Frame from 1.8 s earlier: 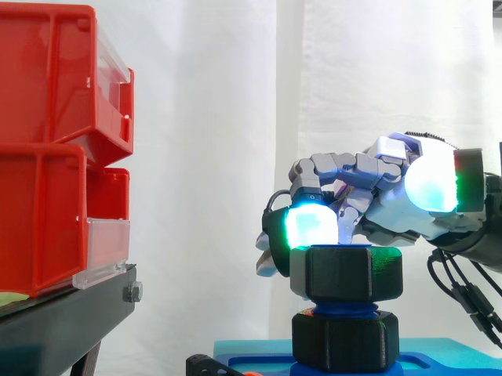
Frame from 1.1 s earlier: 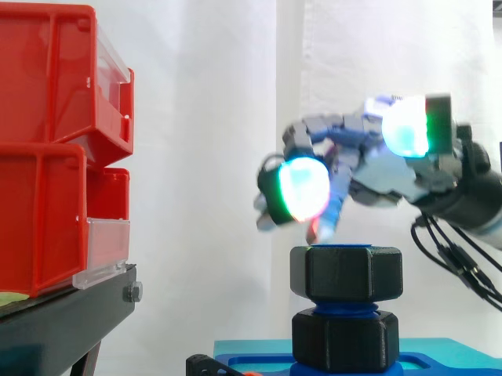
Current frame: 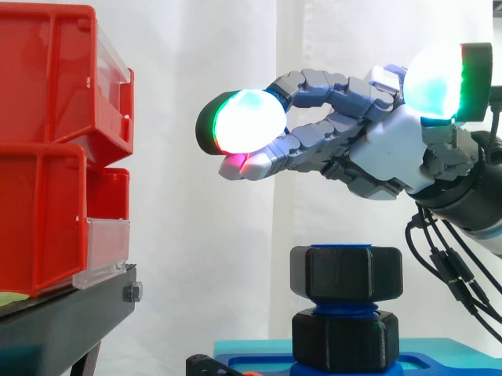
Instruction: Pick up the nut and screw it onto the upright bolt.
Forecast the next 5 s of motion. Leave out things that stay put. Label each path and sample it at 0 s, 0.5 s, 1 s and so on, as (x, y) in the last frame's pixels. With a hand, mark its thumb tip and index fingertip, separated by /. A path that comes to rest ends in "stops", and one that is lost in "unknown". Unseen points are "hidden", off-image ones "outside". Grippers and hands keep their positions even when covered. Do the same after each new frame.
five-fingered robot hand: (420, 86)/(243, 136) (417, 97)/(234, 139) (431, 153)/(246, 182) (433, 167)/(246, 196) (427, 186)/(243, 216) (420, 205)/(239, 237) (412, 225)/(235, 258) (406, 230)/(240, 281) (403, 204)/(253, 268) (401, 188)/(265, 259) (399, 195)/(274, 268)

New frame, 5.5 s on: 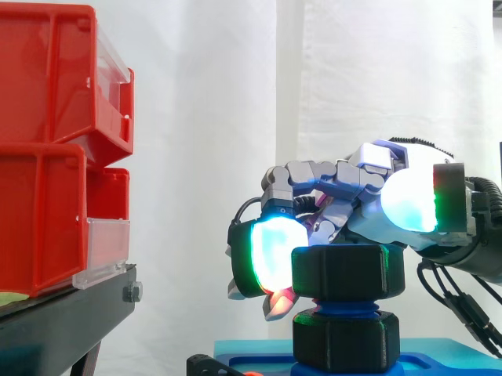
five-fingered robot hand: (396, 202)/(282, 277) (399, 168)/(306, 249) (402, 134)/(329, 221) (407, 75)/(331, 166) (386, 82)/(257, 188) (393, 121)/(223, 218) (406, 162)/(223, 247) (410, 175)/(238, 262) (415, 183)/(252, 269) (419, 190)/(268, 276) (418, 197)/(290, 277)

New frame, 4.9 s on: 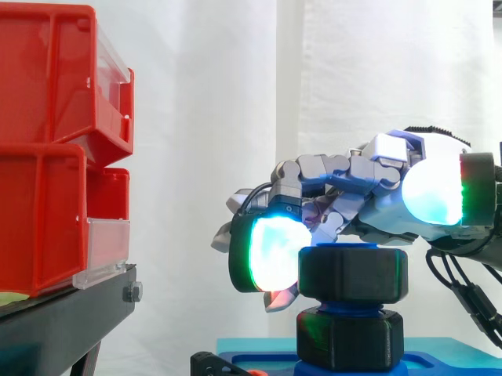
black hex nut: (353, 276) (348, 281) (344, 284) stops
five-fingered robot hand: (418, 193)/(281, 277) (420, 209)/(328, 279) (419, 216)/(345, 285) (419, 201)/(311, 272) (423, 171)/(270, 221) (437, 185)/(262, 233) (444, 202)/(266, 252) (444, 206)/(274, 262) (446, 204)/(274, 261) (439, 212)/(264, 273) (433, 216)/(259, 279)

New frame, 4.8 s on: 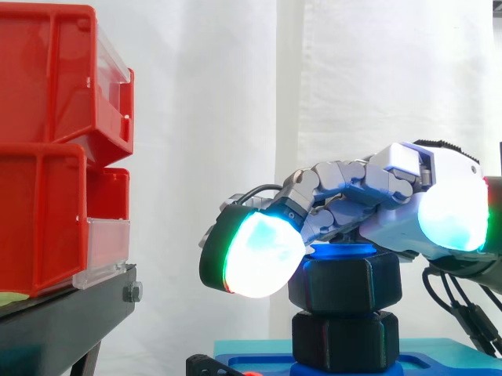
five-fingered robot hand: (435, 216)/(258, 280) (430, 216)/(260, 277) (428, 218)/(260, 277) (426, 225)/(259, 280) (423, 230)/(263, 283) (421, 228)/(287, 286) (420, 229)/(325, 288) (415, 193)/(321, 261) (410, 145)/(256, 205) (400, 167)/(228, 216) (404, 214)/(241, 275)

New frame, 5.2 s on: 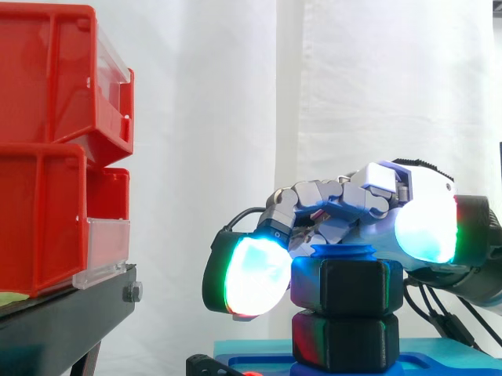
five-fingered robot hand: (410, 231)/(253, 300) (410, 226)/(262, 297) (412, 217)/(275, 286) (411, 215)/(294, 286) (413, 216)/(314, 291) (415, 204)/(337, 282) (411, 153)/(302, 224) (416, 132)/(259, 190) (421, 153)/(253, 202) (413, 187)/(248, 240) (409, 206)/(263, 266)

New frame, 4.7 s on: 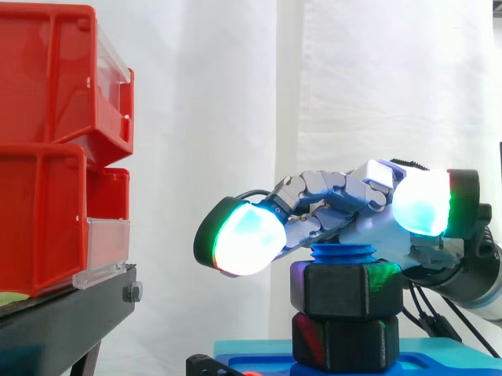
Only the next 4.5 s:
five-fingered robot hand: (407, 204)/(245, 259) (411, 208)/(275, 271) (414, 212)/(306, 282) (417, 207)/(323, 280) (417, 163)/(287, 225) (417, 134)/(259, 187) (422, 162)/(260, 218) (427, 191)/(261, 250) (431, 212)/(267, 275) (430, 218)/(286, 285)

